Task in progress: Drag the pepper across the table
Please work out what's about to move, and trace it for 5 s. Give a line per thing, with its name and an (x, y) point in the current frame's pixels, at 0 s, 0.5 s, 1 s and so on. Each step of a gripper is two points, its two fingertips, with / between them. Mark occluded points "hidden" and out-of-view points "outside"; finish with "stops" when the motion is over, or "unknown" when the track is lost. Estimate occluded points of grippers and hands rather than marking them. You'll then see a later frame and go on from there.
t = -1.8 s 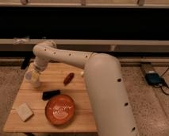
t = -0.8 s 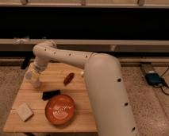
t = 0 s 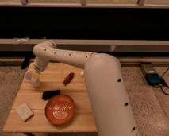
robot's right gripper: (40, 70)/(33, 84) (40, 70)/(33, 84) (43, 70)/(36, 84) (54, 72)/(49, 85) (62, 73)/(57, 86) (65, 75)/(57, 86) (69, 76)/(58, 86) (72, 78)/(59, 88) (74, 81)/(59, 88) stops

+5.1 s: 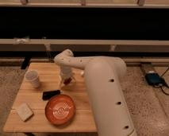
dark red pepper: (69, 79) (69, 79) (68, 79) (68, 79) (68, 81) (72, 86) (75, 91) (77, 95) (77, 94) (76, 94) (75, 92)
robot's right gripper: (74, 82)/(59, 87) (72, 83)/(61, 88) (69, 85)/(65, 87) (68, 86)/(67, 86) (69, 88)/(68, 89) (69, 92)/(68, 92) (75, 99)/(74, 99) (77, 104)/(76, 104) (82, 101)/(72, 104) (84, 95)/(68, 101) (83, 93)/(67, 99)

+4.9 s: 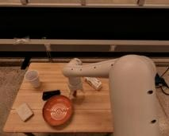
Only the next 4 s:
dark red pepper: (75, 92) (75, 91) (74, 91) (75, 92) (76, 95) (78, 100) (81, 104) (84, 107) (86, 109)
robot's right gripper: (83, 93)/(67, 99) (82, 91)/(66, 98) (78, 93)/(68, 97) (74, 95)/(73, 96) (75, 98)/(74, 98) (77, 103)/(76, 104) (81, 108)/(78, 109) (90, 109)/(75, 113) (95, 110)/(76, 115)

